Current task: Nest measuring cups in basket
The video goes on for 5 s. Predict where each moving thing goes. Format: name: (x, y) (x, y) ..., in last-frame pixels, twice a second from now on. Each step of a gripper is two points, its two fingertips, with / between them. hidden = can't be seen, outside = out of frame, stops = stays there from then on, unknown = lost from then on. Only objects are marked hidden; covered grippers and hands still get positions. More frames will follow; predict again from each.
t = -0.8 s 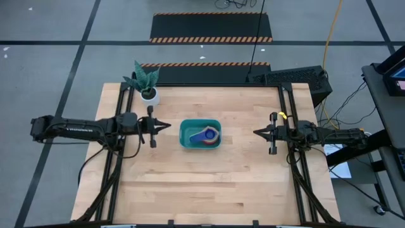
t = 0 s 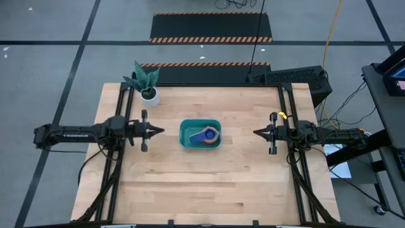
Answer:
robot's left gripper: (165, 130)/(165, 131) (163, 135)/(163, 135) (161, 137)/(161, 137) (158, 136)/(158, 136) (157, 142)/(157, 142) stops

